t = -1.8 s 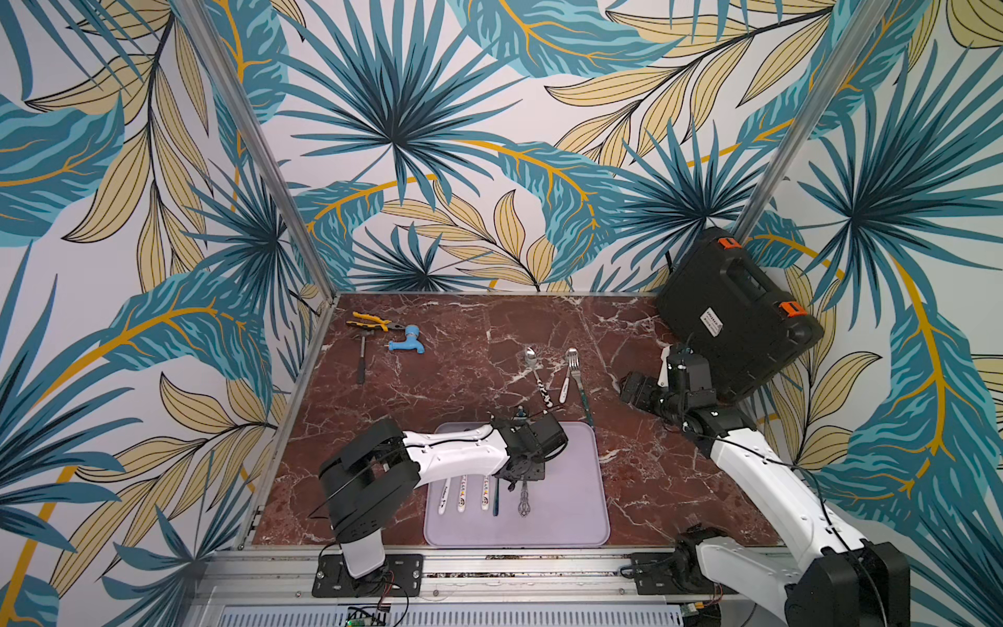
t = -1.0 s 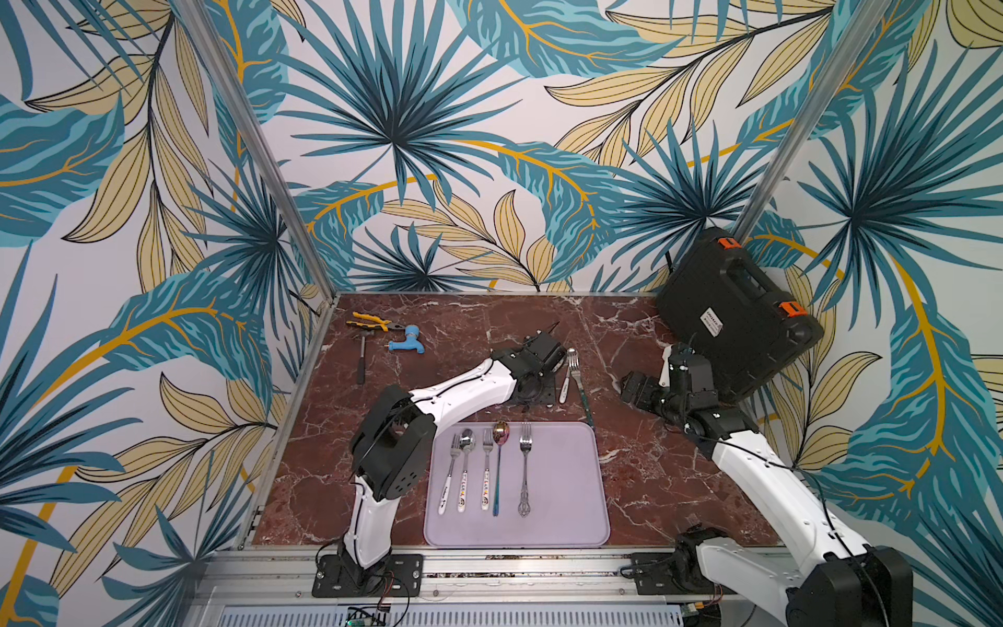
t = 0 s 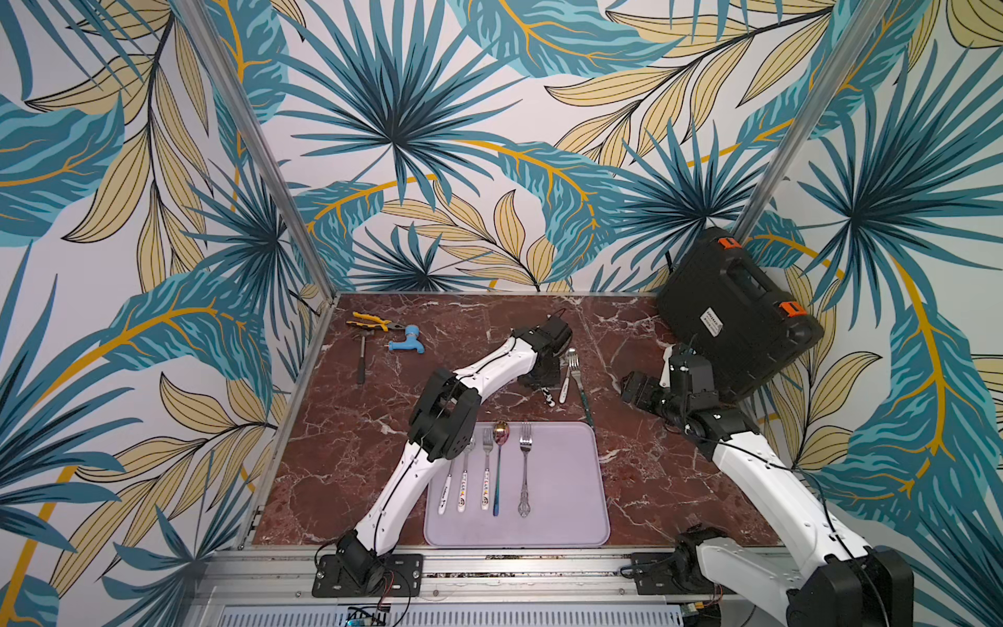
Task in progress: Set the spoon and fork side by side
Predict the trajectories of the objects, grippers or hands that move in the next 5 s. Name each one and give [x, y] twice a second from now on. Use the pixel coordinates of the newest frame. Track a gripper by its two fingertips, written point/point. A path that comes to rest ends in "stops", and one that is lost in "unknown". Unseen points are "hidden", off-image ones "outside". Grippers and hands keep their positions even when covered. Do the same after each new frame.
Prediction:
spoon with black-and-white handle: [539, 379] [533, 379] [526, 379] [522, 367] [531, 407] [546, 456] [550, 472] [542, 470] stops
robot's left gripper: [537, 382]/[547, 382] [531, 382]/[537, 382] [525, 382]/[528, 382] [524, 364]/[528, 364] [532, 408]/[535, 409] [551, 459]/[555, 460] [551, 476]/[555, 477] [540, 475]/[544, 475] [535, 474]/[539, 474] [529, 472]/[542, 474] [539, 446]/[556, 449]

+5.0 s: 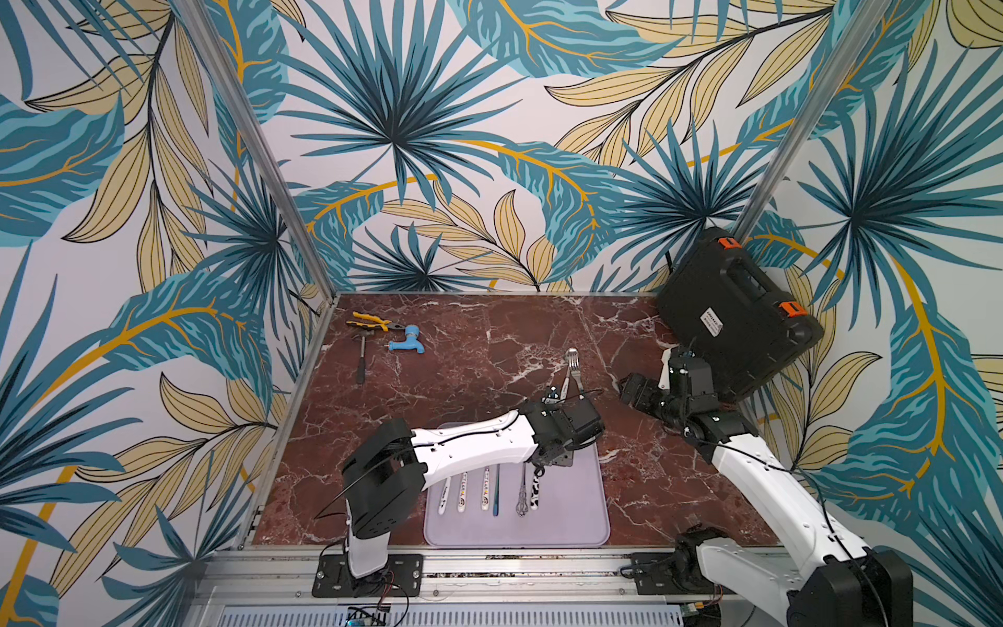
fork with green handle: [581, 386] [581, 386] [581, 386] [581, 386] [581, 386] [581, 386] [586, 384] [580, 406] [567, 443] [561, 468] [564, 472]
robot's left gripper: [539, 446]/[556, 449] [539, 406]/[556, 408] [515, 376]/[535, 377] [456, 367]/[490, 364] [420, 378]/[459, 373] stops
robot's right gripper: [620, 383]/[656, 398] [609, 389]/[643, 402] [592, 393]/[626, 402] [579, 405]/[607, 406] [574, 403]/[595, 402] [584, 401]/[586, 401] [590, 395]/[593, 394] [577, 409]/[581, 408] [568, 468]/[572, 468] [562, 478]/[566, 478] [559, 481]/[573, 481]

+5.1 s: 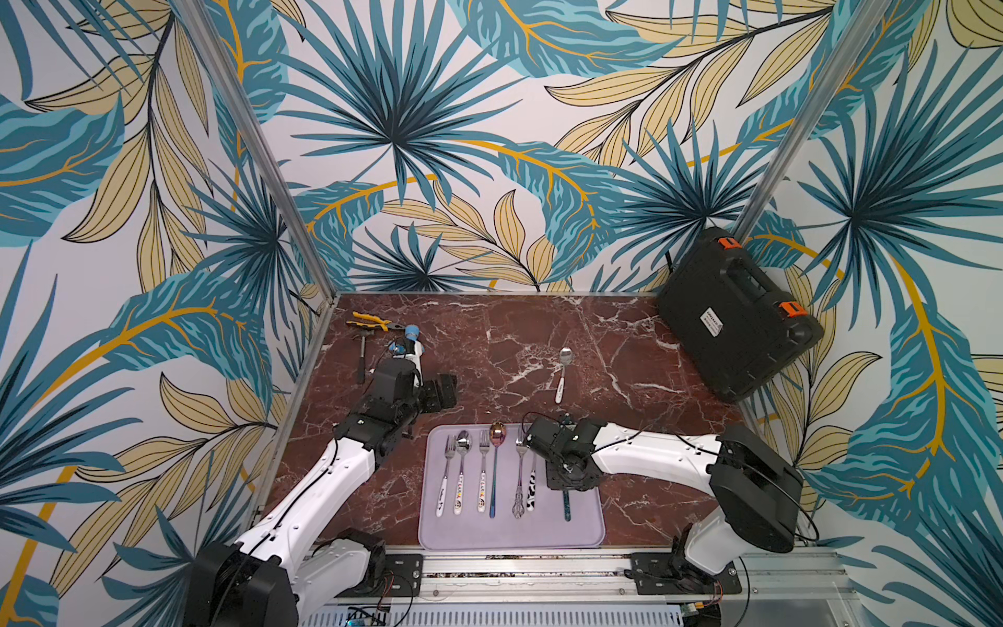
spoon with white handle: [563, 376] [563, 376] [563, 376] [563, 376] [563, 376] [564, 373] [577, 378] [585, 418] [585, 457] [579, 467] [576, 468]
robot's right gripper: [557, 479]/[576, 478] [554, 427]/[583, 426] [555, 384]/[581, 385] [552, 390]/[570, 391] [558, 391]/[563, 391] [559, 389]/[564, 389] [573, 380]/[578, 380] [583, 432]/[588, 432] [584, 480]/[589, 479] [578, 491]/[584, 491] [575, 492]/[580, 492]

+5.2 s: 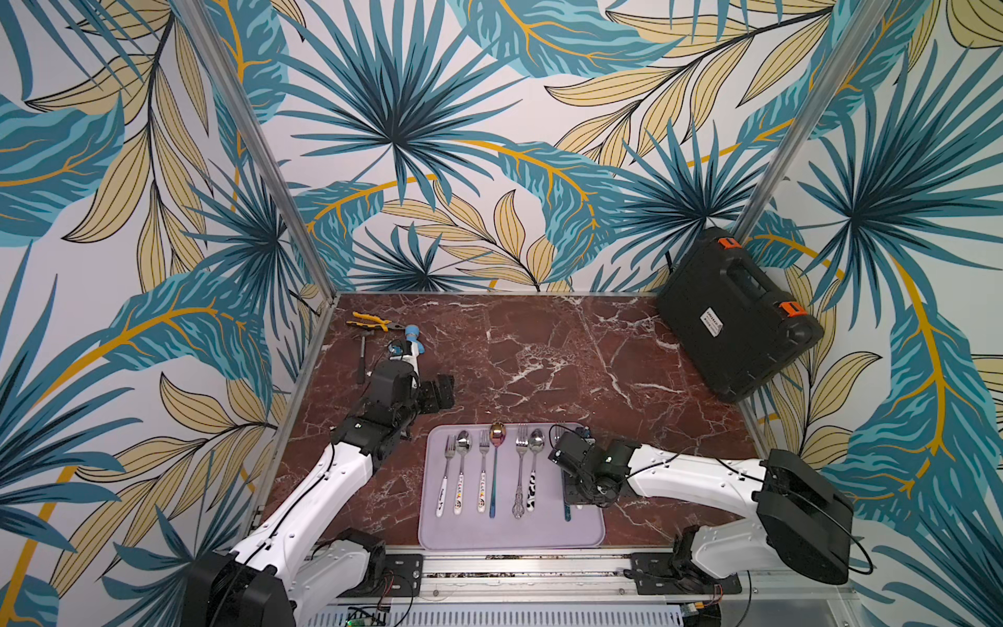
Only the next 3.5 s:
robot's left gripper: [413, 383]/[452, 379] [413, 383]/[452, 379] [410, 382]/[449, 377] [380, 375]/[423, 367] [353, 391]/[399, 381] [362, 391]/[406, 388] [382, 383]/[421, 386] [382, 374]/[421, 377]
robot's right gripper: [575, 492]/[580, 492] [567, 488]/[586, 488] [564, 465]/[603, 463] [610, 402]/[658, 401] [657, 390]/[704, 401] [651, 388]/[695, 398] [642, 374]/[683, 381] [637, 373]/[677, 379]

